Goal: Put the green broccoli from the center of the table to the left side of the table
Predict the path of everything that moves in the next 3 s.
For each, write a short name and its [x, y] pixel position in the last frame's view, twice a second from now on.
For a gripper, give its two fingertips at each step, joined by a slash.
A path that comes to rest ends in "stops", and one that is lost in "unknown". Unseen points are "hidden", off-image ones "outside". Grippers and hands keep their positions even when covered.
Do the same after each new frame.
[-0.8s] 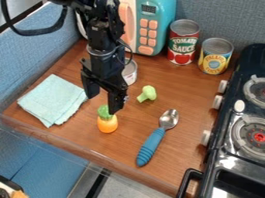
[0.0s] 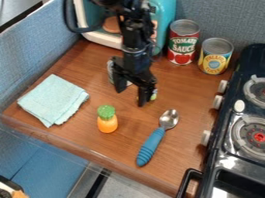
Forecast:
green toy broccoli: [147, 94] [147, 94] [146, 93] [131, 75] [99, 51] [79, 51] [79, 62]
black robot gripper: [120, 91]/[141, 105] [132, 91]/[153, 104] [137, 94]/[152, 103] [124, 78]/[137, 85] [92, 54]/[106, 60] [72, 56]/[86, 60] [72, 66]/[86, 70]

